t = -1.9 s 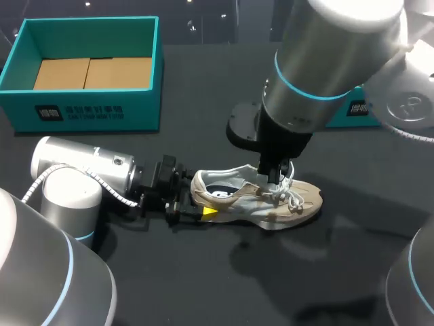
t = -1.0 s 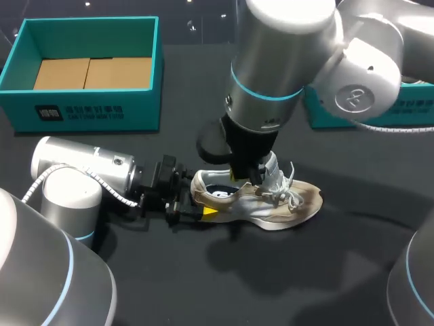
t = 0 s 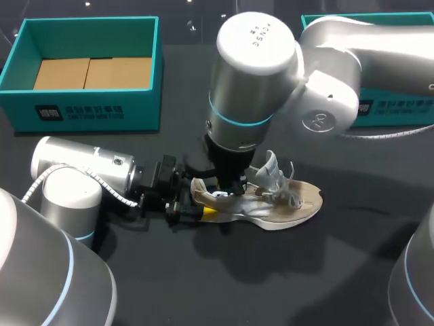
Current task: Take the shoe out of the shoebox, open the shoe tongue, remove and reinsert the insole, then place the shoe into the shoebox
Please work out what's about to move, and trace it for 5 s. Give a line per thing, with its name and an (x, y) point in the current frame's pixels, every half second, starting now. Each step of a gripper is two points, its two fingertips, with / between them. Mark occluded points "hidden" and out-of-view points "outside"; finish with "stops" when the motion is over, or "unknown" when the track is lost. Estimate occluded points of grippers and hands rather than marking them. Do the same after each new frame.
black and blue insole: (256, 202) (256, 202) (256, 202) (256, 202) (256, 202) (256, 202) (257, 201) (257, 200) (257, 197) (255, 194) (247, 192)
robot's right gripper: (221, 189)/(221, 189) (219, 190)/(219, 190) (230, 195)/(230, 195) (240, 199)/(240, 191) (242, 203)/(241, 190) (240, 208)/(239, 200) (241, 210)/(241, 206) (247, 202)/(247, 201) (250, 194)/(249, 193) (247, 187)/(247, 186) (234, 184)/(234, 183)

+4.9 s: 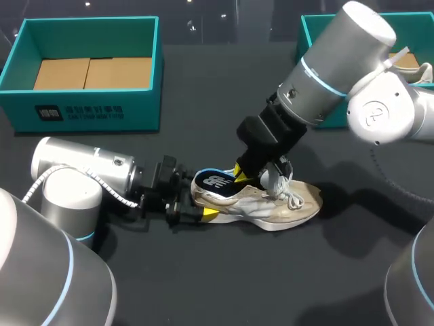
black and blue insole: (248, 192) (244, 191) (240, 190) (236, 189) (236, 189) (236, 189) (231, 186) (224, 174) (231, 159) (245, 144) (257, 128)
robot's right gripper: (237, 183)/(236, 182) (224, 184)/(223, 183) (230, 190)/(223, 174) (228, 189)/(226, 174) (220, 189)/(219, 178) (212, 192)/(212, 187) (203, 184)/(203, 183) (198, 178)/(198, 176) (203, 144)/(202, 143) (218, 126)/(218, 125) (244, 121)/(244, 120)

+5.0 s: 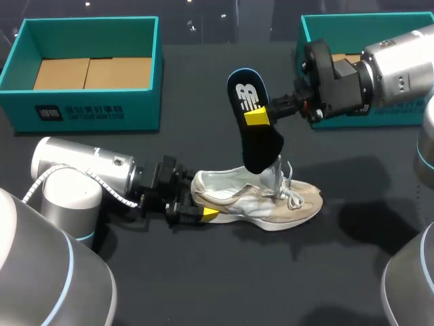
black and blue insole: (257, 128) (277, 122) (286, 143) (291, 152) (295, 158) stops
robot's left gripper: (220, 187)/(218, 213) (220, 187)/(218, 213) (220, 187)/(218, 213) (220, 187)/(218, 213) (220, 187)/(218, 213) (218, 187)/(215, 217) (207, 185)/(204, 216) (204, 185)/(201, 217) (204, 179)/(204, 211) (205, 176)/(205, 208) (207, 176)/(207, 209)
robot's right gripper: (244, 121)/(244, 120) (258, 98)/(257, 97) (270, 117)/(270, 116) (278, 127)/(277, 127) (280, 133)/(280, 132) stops

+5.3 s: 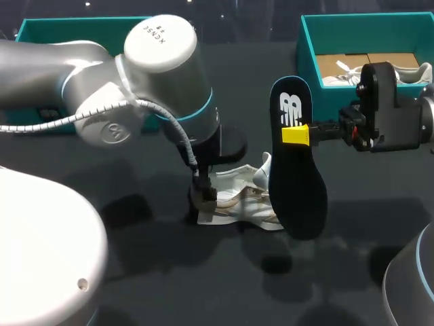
beige and white sneaker: (256, 199) (256, 199) (256, 199) (255, 200) (255, 200) (246, 195) (241, 196) (237, 200) (233, 205) (229, 210) (229, 213)
robot's left gripper: (213, 166)/(213, 199) (231, 158)/(232, 186) (238, 168)/(239, 186) (241, 178)/(241, 189) (245, 183)/(245, 184) (239, 177)/(239, 178) (243, 170)/(242, 171) (243, 166)/(242, 167) (241, 177)/(239, 177) (237, 188)/(235, 188) (237, 194)/(235, 194)

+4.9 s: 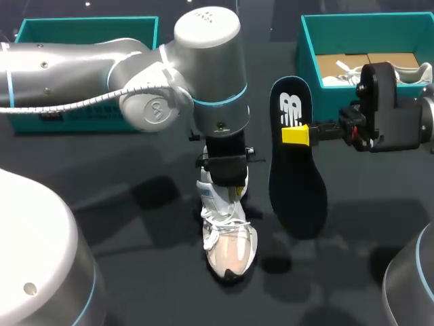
black and blue insole: (297, 160) (297, 160) (297, 160) (297, 160) (297, 160) (297, 160) (297, 160) (299, 153) (304, 125) (292, 117) (284, 113)
robot's left gripper: (236, 193)/(235, 194) (244, 197)/(242, 197) (271, 180)/(243, 185) (270, 152)/(234, 167) (279, 130)/(248, 150) (273, 124)/(247, 147) (266, 86)/(252, 117) (257, 85)/(247, 116) (239, 81)/(231, 114) (246, 85)/(238, 120) (248, 81)/(242, 116)
robot's right gripper: (281, 136)/(281, 135) (281, 136)/(281, 135) (281, 136)/(281, 135) (281, 136)/(281, 135) (281, 136)/(281, 135) (281, 136)/(281, 135) (281, 136)/(281, 135) (286, 127)/(286, 127) (293, 91)/(292, 91) (280, 81)/(279, 82) (272, 78)/(271, 80)

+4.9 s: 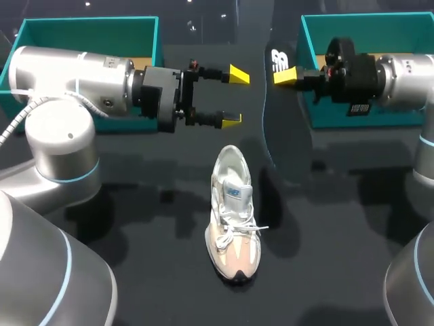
black and blue insole: (286, 114) (277, 111) (271, 109) (271, 104) (271, 102) (248, 101) (239, 94) (243, 74) (239, 63) (241, 74) (243, 96)
robot's left gripper: (248, 83)/(241, 117) (253, 85)/(247, 115) (261, 87)/(257, 104) (267, 90)/(265, 101) (266, 95)/(266, 97) (243, 95)/(243, 97) (232, 96)/(232, 99) (237, 85)/(237, 88) (234, 75)/(234, 76) (238, 78)/(238, 79) (242, 92)/(242, 91)
robot's right gripper: (273, 79)/(272, 80) (264, 77)/(263, 79) (258, 77)/(258, 78) (256, 74)/(256, 76) (257, 71)/(257, 76) (277, 67)/(269, 96) (290, 70)/(280, 103) stops

